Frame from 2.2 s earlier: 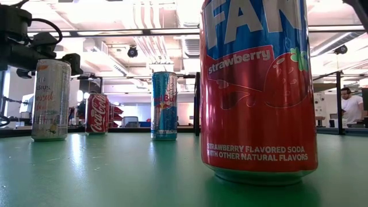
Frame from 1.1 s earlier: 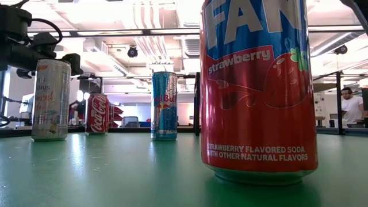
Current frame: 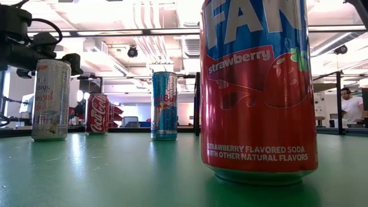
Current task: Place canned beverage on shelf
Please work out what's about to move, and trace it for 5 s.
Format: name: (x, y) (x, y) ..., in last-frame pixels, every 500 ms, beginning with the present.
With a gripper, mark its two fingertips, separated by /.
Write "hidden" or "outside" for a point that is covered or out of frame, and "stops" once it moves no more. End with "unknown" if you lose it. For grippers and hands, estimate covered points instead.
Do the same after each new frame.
strawberry Fanta can: (258, 90) (258, 90) (258, 90) (258, 90) (258, 90) (258, 90) (254, 90) (251, 90) (247, 90) (244, 85) (255, 90)
robot's right gripper: (232, 67)/(254, 67) (227, 56)/(254, 56) (228, 38)/(265, 45) (225, 19)/(276, 40) outside/(248, 19) outside outside/(276, 3) outside/(255, 48) (169, 33)/(244, 89) (171, 29)/(242, 84) outside/(252, 23)

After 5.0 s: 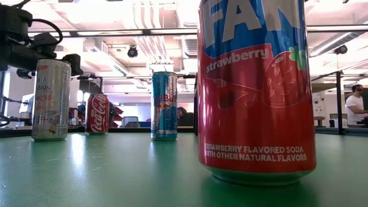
strawberry Fanta can: (255, 90) (255, 90) (255, 90) (254, 88) (248, 73) (229, 31) (226, 30) (244, 40) (249, 54) (250, 64) (248, 66)
robot's right gripper: outside/(252, 23) outside/(279, 18) outside/(286, 61) (175, 59)/(268, 101) (190, 67)/(259, 97) (197, 29)/(238, 43) (210, 40)/(237, 44) (236, 41)/(259, 43) (239, 58)/(260, 59) (239, 67)/(258, 69) (236, 70)/(256, 71)

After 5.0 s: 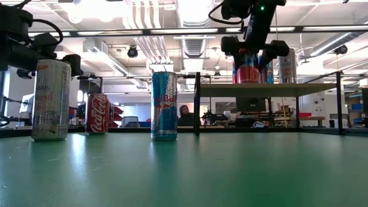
blue Red Bull can: (164, 106) (164, 106) (164, 106) (164, 106) (164, 106) (164, 106) (164, 106) (164, 106) (165, 106) (165, 106) (205, 83)
robot's right gripper: (236, 70)/(256, 71) (237, 70)/(256, 72) (235, 69)/(258, 71) (237, 70)/(261, 72) (238, 68)/(268, 73) (205, 48)/(238, 60) (157, 52)/(195, 65) (147, 70)/(184, 78) (145, 88)/(180, 94) (156, 96)/(176, 99) (192, 64)/(212, 66)

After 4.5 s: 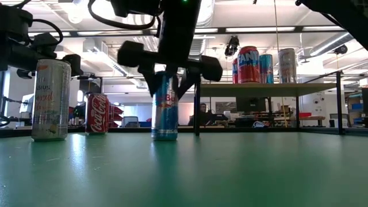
blue Red Bull can: (165, 106) (205, 83) (244, 60) (275, 52) (286, 53) (279, 56) (277, 59) (276, 61) stops
robot's right gripper: (156, 96)/(176, 99) (192, 64)/(212, 66) (233, 50)/(252, 53) (267, 48)/(285, 50) (276, 47)/(293, 48) (269, 52)/(286, 53) (267, 56)/(283, 57) (265, 62)/(280, 62) (264, 62)/(279, 62) (262, 57)/(285, 57) (267, 46)/(295, 47)

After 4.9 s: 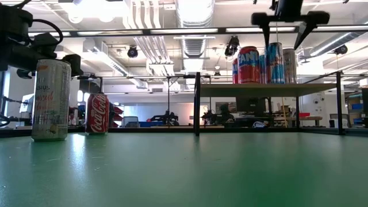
robot's right gripper: (266, 49)/(293, 50) (256, 41)/(287, 46) (226, 28)/(257, 41) (231, 17)/(247, 40) (254, 18)/(252, 43) (261, 40)/(257, 59) (261, 57)/(260, 72) (258, 56)/(258, 67) (266, 64)/(266, 74) (283, 68)/(282, 79) (285, 62)/(283, 74)

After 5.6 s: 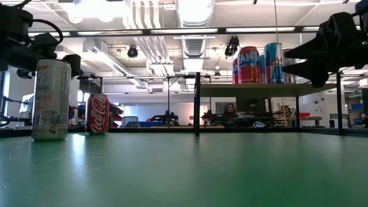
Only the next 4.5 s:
red Coca-Cola can: (97, 114) (97, 114) (97, 114) (97, 114) (97, 114) (97, 114) (98, 114) (107, 106) (133, 79) (150, 68)
robot's left gripper: (67, 75)/(82, 74) (69, 82)/(82, 72) (84, 79)/(94, 66) (80, 79)/(98, 72) (85, 90)/(108, 91) (84, 99)/(111, 101) (86, 109)/(109, 109) (98, 101)/(116, 100) (123, 75)/(140, 74) (146, 65)/(161, 64)

